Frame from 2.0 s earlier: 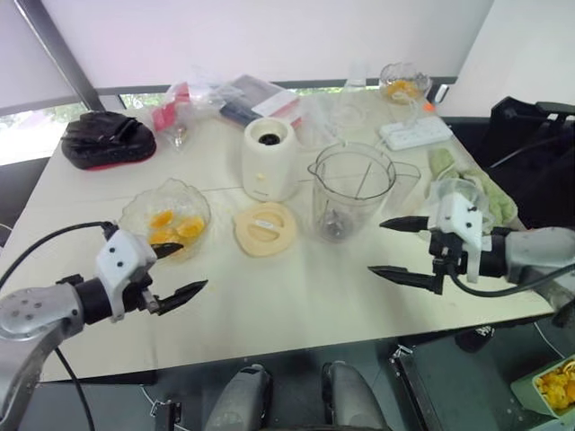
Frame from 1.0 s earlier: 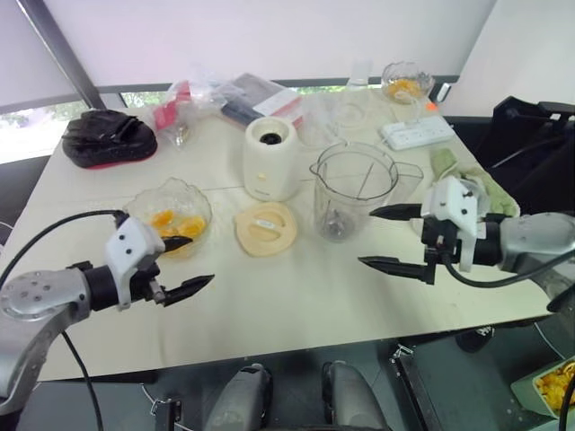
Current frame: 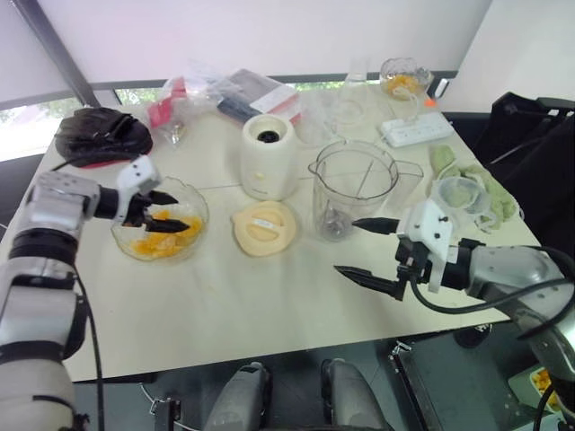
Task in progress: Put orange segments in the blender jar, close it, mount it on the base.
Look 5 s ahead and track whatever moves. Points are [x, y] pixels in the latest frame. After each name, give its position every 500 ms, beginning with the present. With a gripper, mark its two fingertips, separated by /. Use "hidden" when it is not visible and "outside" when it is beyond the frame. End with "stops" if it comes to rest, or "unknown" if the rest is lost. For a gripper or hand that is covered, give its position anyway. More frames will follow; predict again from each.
orange segment: [190, 227] [190, 227] [190, 227] [186, 223] [177, 204] [170, 174] [239, 85] [374, 134] [369, 163] [363, 193] [359, 216]
left gripper: [179, 201]/[190, 226] [179, 215]/[192, 240] [181, 212]/[197, 234] [181, 222]/[189, 230] [176, 205]/[182, 212] [171, 179]/[177, 183] [240, 91]/[246, 99] [368, 136]/[373, 145] [339, 163]/[347, 182] [310, 189]/[321, 219] [292, 215]/[308, 252]
right gripper: [350, 223]/[333, 267] [358, 224]/[337, 265] [357, 221]/[336, 263] [356, 219]/[334, 262] [353, 220]/[333, 263] [351, 220]/[332, 264] [349, 221]/[330, 263] [363, 237]/[334, 276] [400, 232]/[381, 259] [438, 226]/[428, 243] [480, 218]/[476, 226]

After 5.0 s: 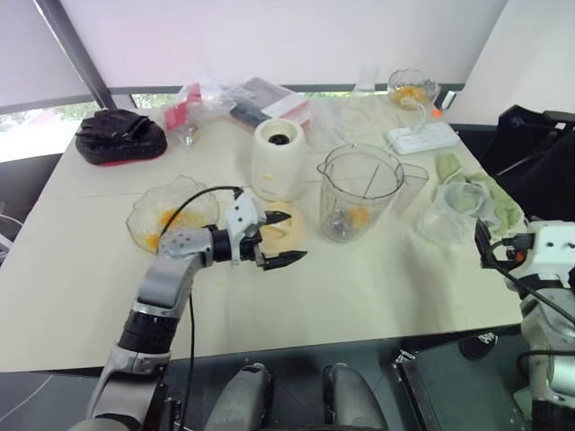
orange segment: [359, 216] [354, 216] [351, 216] [348, 215] stops
translucent measuring cup: [456, 214] [451, 211] [448, 209] [445, 209] [443, 209] [446, 208] [448, 207] [447, 205] [462, 145] [422, 99] [391, 117]
pale yellow blender lid: [273, 228] [269, 229] [265, 230] stops
clear blender jar: [360, 192] [354, 192] [350, 191] [347, 191] stops
left gripper: [292, 215]/[308, 252] [287, 222]/[304, 258] [281, 229]/[299, 266] [279, 236]/[296, 273] stops
right gripper: [480, 218]/[476, 226] [478, 222]/[472, 231] [474, 224]/[467, 233] [472, 219]/[464, 229] [471, 215]/[462, 224] [472, 213]/[465, 221] [473, 211]/[467, 218] [474, 210]/[469, 217] [487, 153]/[480, 162] [455, 89]/[450, 100] [422, 80]/[416, 91]

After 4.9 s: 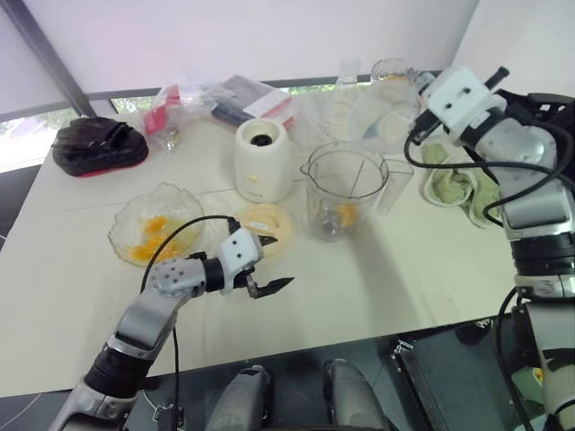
translucent measuring cup: [391, 115] [389, 123] [388, 126] [389, 128] [411, 110] [437, 113] [440, 159] [444, 206] stops
right gripper: [422, 79]/[417, 90] [420, 83]/[414, 94] [419, 85]/[413, 95] [419, 87]/[413, 97] [444, 90]/[438, 101] [469, 109]/[463, 119] [468, 159]/[462, 168] [467, 209]/[460, 218] [470, 220]/[461, 231] [472, 237]/[464, 249] [440, 240]/[434, 244]

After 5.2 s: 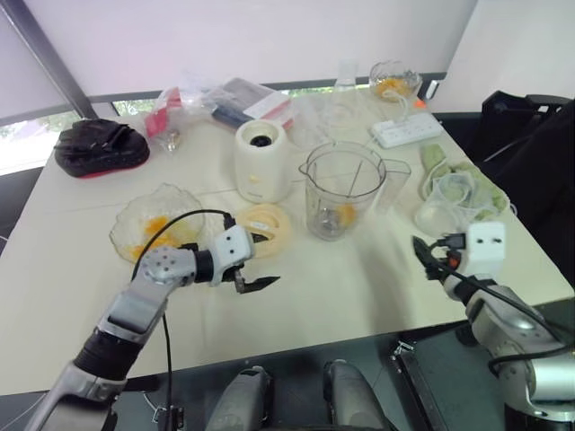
pale yellow blender lid: [261, 230] [261, 230] [263, 229] [265, 229] [266, 230] [261, 237] [258, 239] [260, 221] [262, 203] [253, 195] [252, 195]
left gripper: [270, 239]/[280, 277] [249, 205]/[250, 242] [257, 213]/[255, 241] [261, 213]/[259, 238] [267, 213]/[263, 238] [269, 222]/[264, 246] [267, 228]/[265, 246] [264, 210]/[266, 225] [261, 191]/[267, 204] [250, 184]/[257, 196] [249, 184]/[256, 196]
right gripper: [418, 237]/[412, 236] [367, 221]/[349, 242] [349, 226]/[331, 252] [356, 229]/[336, 253] [360, 228]/[339, 251] [365, 227]/[343, 249] [371, 224]/[349, 245] [388, 218]/[373, 228] [405, 212]/[398, 212] [395, 206]/[388, 203] [387, 191]/[379, 195]

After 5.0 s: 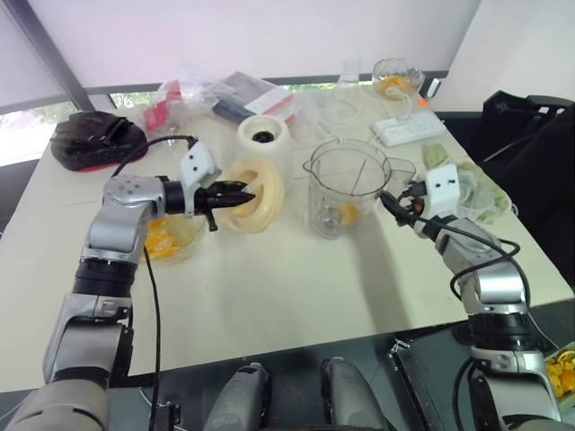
orange segment: [348, 214] [349, 213] [333, 216] [313, 222] [298, 227] [300, 228] [300, 229] [301, 231] [301, 233] [304, 230] [304, 228]
pale yellow blender lid: [252, 195] [252, 195] [250, 179] [250, 158] [255, 147] [281, 175] [286, 184] [286, 187] stops
clear blender jar: [347, 189] [348, 188] [327, 193] [303, 200] [284, 206] [285, 206] [286, 207] [287, 209] stops
left gripper: [249, 184]/[256, 196] [247, 184]/[255, 196] [247, 166]/[254, 179] [247, 143]/[254, 159] [255, 131]/[260, 149] [288, 161]/[288, 178] [292, 172]/[293, 187] [292, 175]/[294, 190] [291, 179]/[295, 192] [295, 174]/[300, 185] [299, 171]/[303, 180]
right gripper: [387, 191]/[379, 195] [391, 181]/[383, 189] [372, 184]/[365, 192] [350, 190]/[343, 198] [332, 194]/[325, 202] [332, 195]/[325, 203] [333, 196]/[326, 204] [332, 198]/[325, 206] [332, 199]/[324, 207] [335, 197]/[328, 205] [336, 195]/[329, 203]

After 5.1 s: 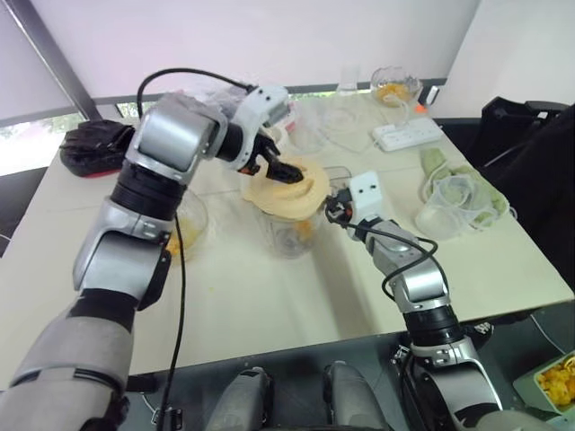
orange segment: [305, 228] [319, 223] [334, 191] [327, 87] [276, 92] [268, 105] [263, 111] [263, 117] [269, 123] stops
pale yellow blender lid: [287, 189] [303, 181] [322, 138] [323, 2] [252, 5] [244, 15] [237, 22] [236, 33] [244, 44] stops
clear blender jar: [291, 208] [306, 201] [324, 165] [320, 49] [258, 59] [252, 73] [247, 77] [247, 84] [254, 91] stops
left gripper: [299, 171]/[304, 179] [252, 179]/[273, 193] [209, 211]/[242, 229] [230, 210]/[263, 230] [224, 211]/[259, 230] [219, 212]/[255, 230] [215, 214]/[252, 232] [213, 216]/[250, 233] [213, 213]/[250, 230] [213, 206]/[250, 225] [213, 200]/[251, 220]
right gripper: [336, 195]/[329, 203] [351, 189]/[344, 197] [371, 152]/[364, 160] [376, 36]/[369, 43] [313, 44]/[305, 51] [304, 61]/[297, 68] [297, 67]/[290, 75] [295, 75]/[288, 82] [304, 90]/[295, 97] [325, 129]/[306, 133] [341, 160]/[315, 162]

